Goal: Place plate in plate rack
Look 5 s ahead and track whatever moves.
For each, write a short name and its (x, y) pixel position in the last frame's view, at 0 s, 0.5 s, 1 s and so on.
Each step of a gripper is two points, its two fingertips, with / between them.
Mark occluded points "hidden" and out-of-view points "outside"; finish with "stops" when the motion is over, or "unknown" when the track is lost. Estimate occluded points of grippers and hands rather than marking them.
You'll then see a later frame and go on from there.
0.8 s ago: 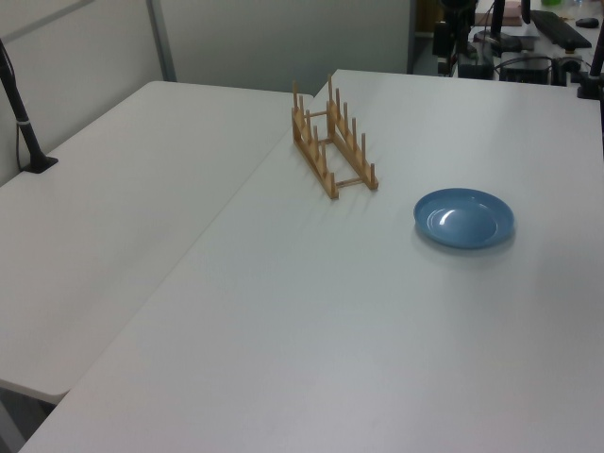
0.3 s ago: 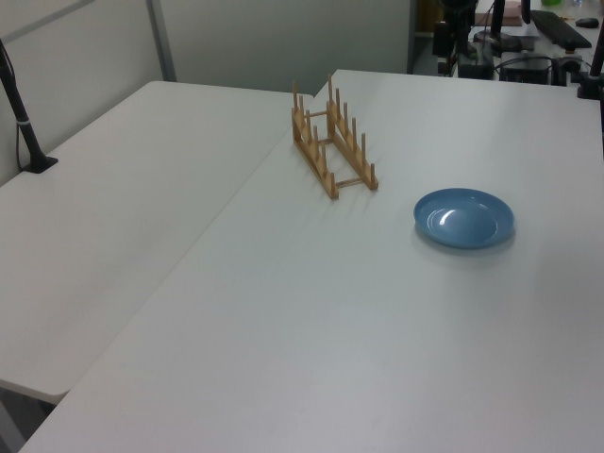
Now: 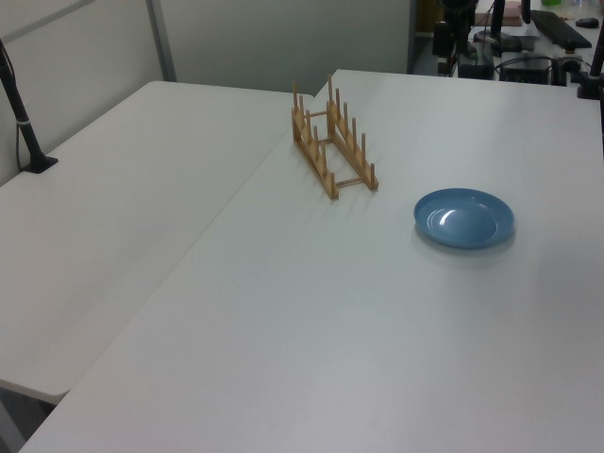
blue plate: (464, 218) (464, 218) (464, 218) (464, 218) (464, 218) (463, 218) (451, 210) (411, 164) (357, 104) (333, 78) (331, 79)
gripper: (461, 54)/(444, 73) (461, 54)/(444, 73) (458, 62)/(442, 82) (446, 101)/(436, 123) (452, 159)/(453, 180) (462, 194)/(464, 200) (449, 182)/(450, 185) (417, 131)/(417, 132) (378, 71)/(378, 73) (364, 50)/(363, 51) (364, 48)/(362, 49)

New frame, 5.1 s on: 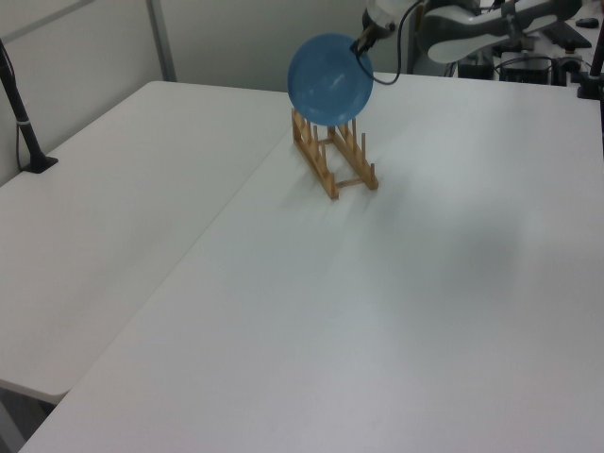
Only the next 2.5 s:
blue plate: (330, 79) (331, 101) (331, 117) (339, 126) stops
gripper: (363, 52)/(362, 53) (362, 70)/(361, 72) (359, 81)/(355, 87) (365, 69)/(343, 95) (371, 72)/(344, 93) (411, 82)/(388, 102)

